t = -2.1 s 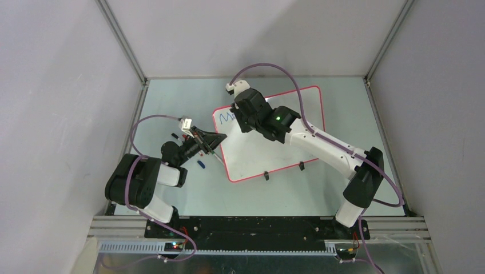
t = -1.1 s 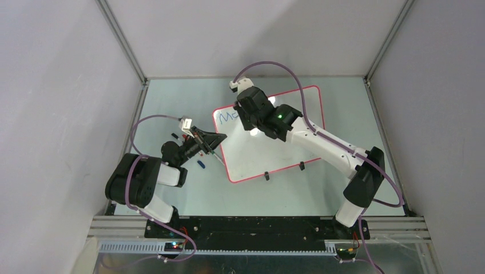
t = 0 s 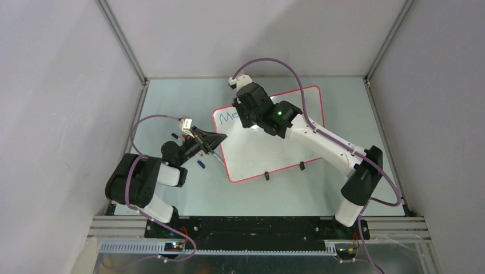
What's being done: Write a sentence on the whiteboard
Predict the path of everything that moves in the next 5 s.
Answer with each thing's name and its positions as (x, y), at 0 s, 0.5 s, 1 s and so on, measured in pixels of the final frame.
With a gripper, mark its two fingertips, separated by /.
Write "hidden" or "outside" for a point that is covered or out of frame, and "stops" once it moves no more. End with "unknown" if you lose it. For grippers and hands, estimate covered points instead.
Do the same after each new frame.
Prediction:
robot's right gripper: (242, 116)/(244, 116) (241, 120)/(243, 119) (253, 115)/(255, 114) (253, 117)/(255, 116) (257, 115)/(259, 115) (255, 117)/(257, 116) (250, 117)/(252, 116) (250, 117)/(251, 116) (249, 116)/(250, 115) (250, 117)/(251, 116) (252, 122)/(254, 121)

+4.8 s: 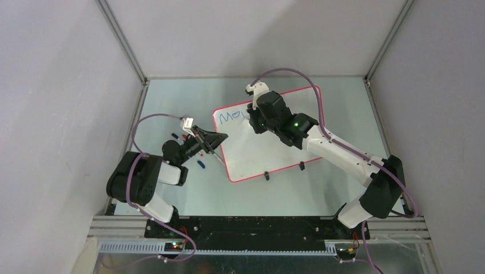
white marker pen: (252, 119) (252, 119) (253, 115) (255, 112) (256, 111) (257, 112) (257, 113) (258, 113) stops
robot's right gripper: (252, 121)/(253, 120) (253, 121)/(254, 121) (253, 116)/(255, 115) (253, 115)/(255, 114) (257, 114)/(259, 113) stops

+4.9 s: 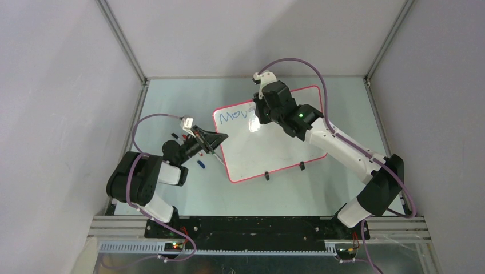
white marker pen: (258, 110) (257, 110) (257, 113) (260, 114) (264, 116) (266, 118) (263, 119) (258, 121) (254, 122) stops
robot's right gripper: (258, 112)/(259, 111) (256, 113)/(258, 113) (257, 117)/(258, 116) (259, 118)/(261, 117) (263, 119)/(265, 119) (264, 120)/(265, 120) (259, 120)/(261, 119) (255, 123)/(256, 122) (253, 124)/(255, 123) (251, 128)/(252, 127) (254, 125)/(256, 125)

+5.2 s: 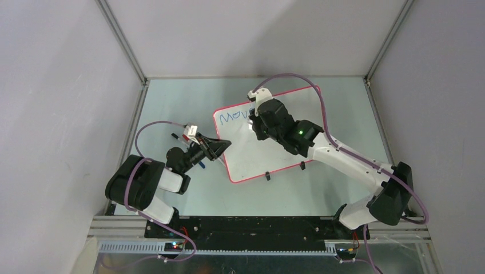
white marker pen: (254, 124) (253, 123) (252, 123) (252, 123) (252, 124) (252, 127) (253, 133) (254, 134) (252, 129) stops
robot's right gripper: (254, 127)/(256, 126) (253, 128)/(255, 127) (253, 127)/(254, 127) (254, 127)/(256, 126) (254, 128)/(255, 127) (254, 131)/(256, 130) (255, 138)/(256, 137) (255, 137)/(257, 136) (252, 133)/(254, 132) stops

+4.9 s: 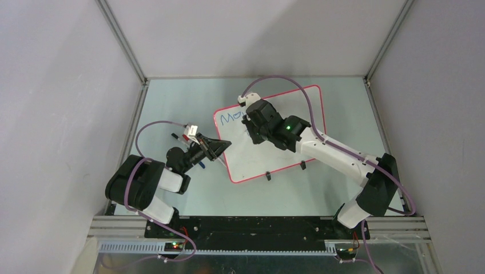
white marker pen: (250, 130) (251, 130) (254, 127) (258, 125) (261, 128) (261, 128) (257, 130) stops

